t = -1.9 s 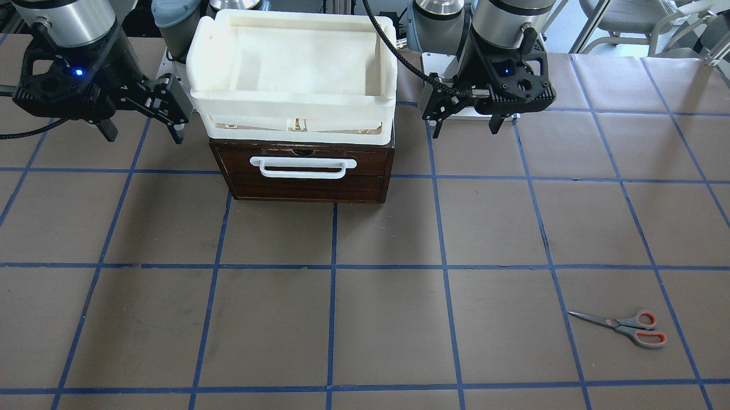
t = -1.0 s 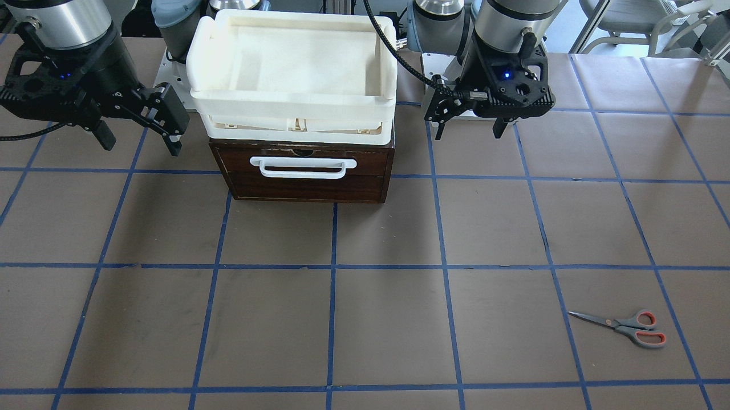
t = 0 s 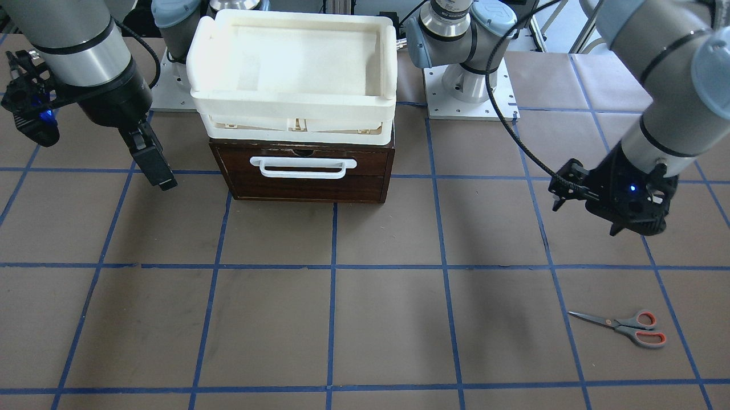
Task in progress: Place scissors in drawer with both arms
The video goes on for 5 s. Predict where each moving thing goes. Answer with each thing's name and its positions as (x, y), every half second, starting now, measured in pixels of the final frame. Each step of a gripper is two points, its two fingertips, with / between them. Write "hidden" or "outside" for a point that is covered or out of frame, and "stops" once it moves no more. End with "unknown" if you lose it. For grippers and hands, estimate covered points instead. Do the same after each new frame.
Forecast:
robot's left gripper: (625, 253)/(576, 224) (645, 307)/(617, 264) (632, 348)/(615, 305) (630, 348)/(616, 306) (629, 325)/(620, 284) (636, 332)/(631, 291) (622, 343)/(621, 303) (621, 343)/(617, 305) (617, 341)/(614, 307) (614, 335)/(612, 314) (616, 332)/(614, 317)
robot's right gripper: (183, 189)/(170, 145) (220, 208)/(217, 161) (260, 217)/(262, 172) (294, 222)/(297, 178) (305, 219)/(308, 176) (304, 214)/(307, 171) (301, 210)/(306, 167) stops

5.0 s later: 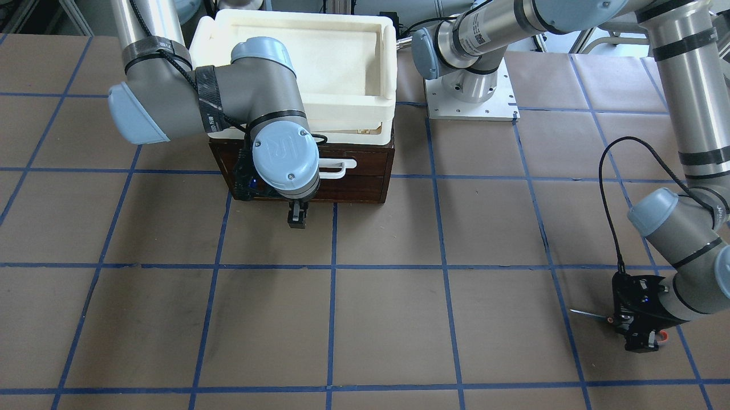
scissors with grey and orange handles: (628, 325) (630, 316) (629, 305) (598, 275) (568, 244) (538, 214) (526, 209) (514, 204) stops
wooden drawer with white handle: (302, 157) (302, 157) (302, 157) (302, 161) (301, 165) (301, 169) (301, 173) (301, 178) (298, 185) (297, 190) (296, 194)
robot's left gripper: (615, 332)/(614, 317) (621, 330)/(619, 314) (615, 317)/(613, 300) (601, 292)/(598, 274) (562, 257)/(561, 239) (523, 228)/(522, 209) (501, 217)/(501, 198) stops
robot's right gripper: (300, 207)/(304, 165) (300, 208)/(304, 167) (301, 210)/(304, 169) (301, 221)/(303, 179) (300, 232)/(300, 190) (299, 241)/(298, 198) (302, 254)/(300, 211) (300, 265)/(299, 222) (296, 271)/(295, 227) (297, 284)/(296, 239) (295, 291)/(293, 246)

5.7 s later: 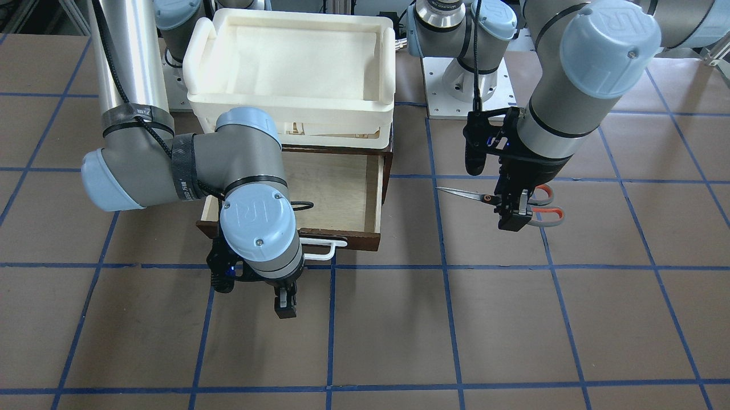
scissors with grey and orange handles: (514, 204) (514, 204) (513, 204) (466, 200) (406, 194) (359, 191) (343, 192) (327, 193) (324, 194) (325, 197) (326, 200)
robot's left gripper: (497, 215)/(497, 197) (497, 215)/(497, 197) (497, 215)/(497, 197) (484, 213)/(484, 194) (395, 198)/(397, 180) (338, 202)/(341, 185) (318, 203)/(321, 187) (314, 202)/(317, 187) stops
robot's right gripper: (289, 295)/(287, 250) (287, 297)/(286, 250) (276, 282)/(266, 235) (218, 257)/(180, 218) (202, 225)/(146, 201) (171, 205)/(108, 189) (176, 168)/(111, 158) (181, 149)/(117, 140) (202, 140)/(140, 136) (192, 132)/(127, 130) (188, 127)/(123, 124)

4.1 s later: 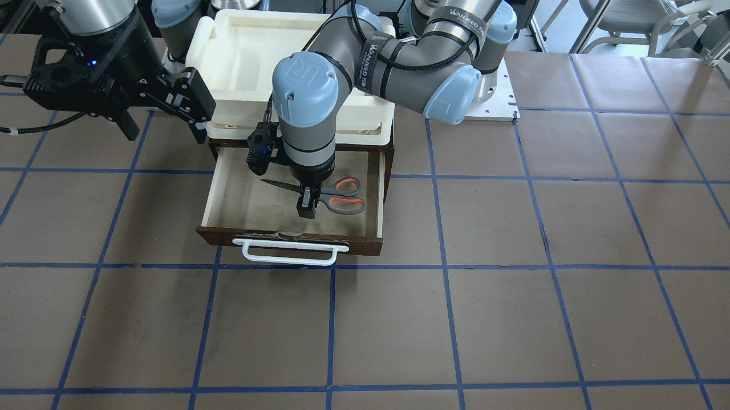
robot's left gripper: (313, 204)/(316, 189) (314, 208)/(317, 192) (316, 208)/(319, 191) (313, 214)/(320, 175) (320, 205)/(322, 163) (399, 202)/(380, 157) (466, 186)/(419, 154) (519, 168)/(462, 155) (554, 155)/(496, 153) (537, 149)/(486, 152) (523, 144)/(471, 147)
robot's right gripper: (202, 138)/(139, 136) (189, 130)/(124, 128) (188, 125)/(122, 123) (186, 125)/(120, 122) (186, 123)/(120, 121) (187, 122)/(121, 120) stops

